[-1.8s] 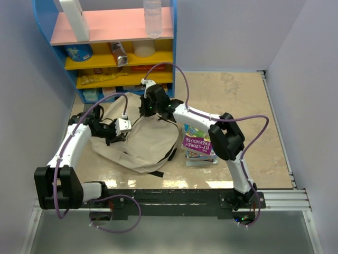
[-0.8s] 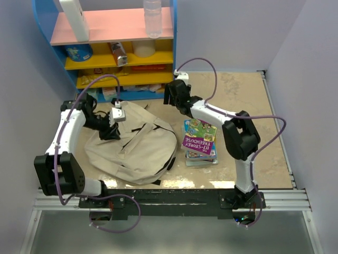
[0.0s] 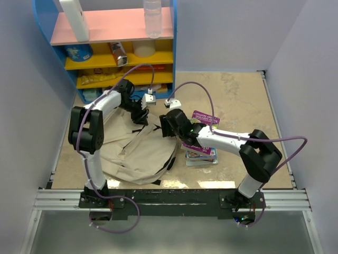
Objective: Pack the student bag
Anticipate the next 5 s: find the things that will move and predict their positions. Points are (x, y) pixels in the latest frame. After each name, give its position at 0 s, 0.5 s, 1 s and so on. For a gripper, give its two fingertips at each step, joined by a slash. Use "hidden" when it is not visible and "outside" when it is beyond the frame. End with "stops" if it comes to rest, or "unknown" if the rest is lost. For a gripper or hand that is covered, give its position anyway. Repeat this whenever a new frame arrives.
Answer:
robot's left gripper: (147, 118)/(148, 124) (146, 120)/(146, 120) (140, 104)/(140, 104) (135, 112)/(135, 113) (133, 115)/(133, 115) (133, 120)/(133, 121) (141, 117)/(142, 119) (149, 112)/(151, 117) (153, 115)/(154, 119) (152, 117)/(152, 117) (142, 110)/(142, 110)
robot's right gripper: (163, 128)/(173, 125) (163, 136)/(171, 133) (162, 127)/(172, 123) (153, 130)/(161, 122) (154, 127)/(156, 126) (157, 119)/(157, 119) (154, 114)/(154, 114) (153, 112)/(153, 112) (155, 113)/(155, 113) (157, 112)/(157, 112) (161, 111)/(161, 111)

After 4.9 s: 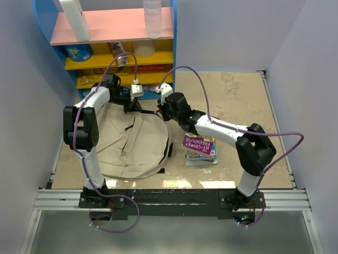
robot's left gripper: (142, 110)/(142, 110) (139, 109)/(139, 109) (135, 108)/(135, 108) (130, 105)/(133, 108) (150, 104)/(148, 120) (163, 113)/(157, 127) (163, 123)/(162, 124) (164, 113)/(164, 113) (161, 102)/(161, 102) (154, 102)/(154, 102) (151, 98)/(151, 114)
robot's right gripper: (160, 110)/(160, 110) (167, 115)/(167, 115) (170, 122)/(170, 122) (169, 134)/(169, 134) (170, 133)/(170, 133) (170, 132)/(170, 132) (170, 131)/(170, 131) (169, 130)/(169, 130) (171, 131)/(171, 131) (173, 138)/(173, 138) (175, 139)/(175, 139)

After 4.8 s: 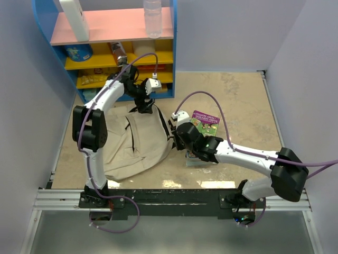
beige backpack: (132, 141) (132, 141) (132, 141) (132, 140) (136, 135) stops
robot's left gripper: (149, 99)/(152, 112) (164, 108)/(157, 124) (164, 116)/(161, 122) (164, 119)/(164, 119) (168, 107)/(168, 107) (163, 106)/(163, 106) (160, 104)/(160, 104) (160, 104)/(160, 104) (163, 105)/(163, 105) (165, 106)/(165, 106) (163, 105)/(162, 119)
robot's right gripper: (175, 139)/(175, 139) (174, 138)/(174, 138) (171, 135)/(171, 135) (168, 134)/(168, 134) (168, 136)/(168, 136) (170, 140)/(170, 140) (151, 139)/(151, 139) (156, 145)/(156, 145) (154, 146)/(154, 146) (132, 162)/(133, 160) (143, 134)/(151, 129)

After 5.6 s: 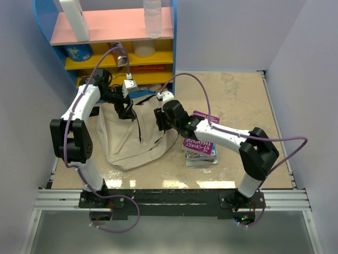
beige backpack: (137, 132) (137, 132) (137, 132) (136, 132) (135, 132) (135, 132) (133, 138) (132, 141) (131, 141) (129, 140) (128, 139)
robot's left gripper: (133, 104)/(137, 117) (115, 132)/(120, 144) (111, 131)/(117, 142) (105, 133)/(111, 142) (104, 132)/(110, 142) (104, 130)/(111, 140) (104, 131)/(109, 137) (117, 112)/(123, 120) (130, 103)/(138, 113) (135, 110)/(142, 119) (137, 119)/(140, 125)
robot's right gripper: (157, 122)/(165, 119) (158, 118)/(166, 114) (159, 115)/(165, 113) (157, 114)/(162, 112) (159, 116)/(162, 115) (158, 121)/(163, 120) (165, 135)/(165, 135) (155, 144)/(155, 144) (137, 138)/(137, 138) (132, 135)/(132, 135) (128, 133)/(128, 133)

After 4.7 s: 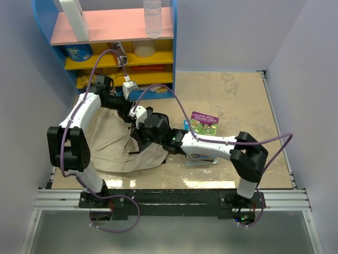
beige backpack: (128, 139) (127, 138) (126, 137) (125, 135) (123, 133) (121, 131) (122, 133) (124, 134) stops
robot's left gripper: (137, 113)/(142, 121) (136, 121)/(137, 125) (134, 124)/(134, 124) (132, 121)/(132, 121) (130, 117)/(130, 117) (117, 109)/(117, 109) (123, 112)/(123, 112) (130, 115)/(130, 115) (131, 114)/(131, 114) (131, 116)/(131, 116) (131, 118)/(131, 118)
robot's right gripper: (131, 134)/(131, 134) (128, 133)/(128, 133) (129, 136)/(136, 129) (142, 136)/(149, 131) (155, 149)/(157, 148) (155, 151)/(157, 150) (149, 147)/(163, 140) (186, 112)/(205, 113) (209, 121)/(226, 126) (204, 126)/(213, 130) (215, 124)/(218, 126)

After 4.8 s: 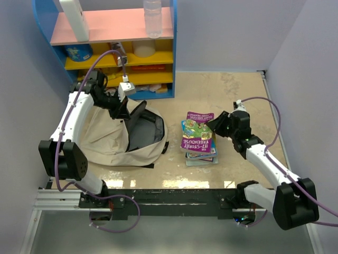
purple Treehouse book: (198, 133) (207, 134) (205, 133) (202, 124) (189, 120) (162, 127) (145, 136) (133, 136) (128, 131) (130, 133) (133, 133)
robot's right gripper: (209, 124)/(212, 126) (215, 126)/(223, 129) (208, 125)/(217, 131) (211, 125)/(213, 126) (199, 109)/(201, 110) (167, 111)/(168, 112) (143, 128)/(145, 128) (131, 117)/(133, 118) (134, 113)/(136, 115) (130, 116)/(138, 118) (142, 115)/(158, 116)

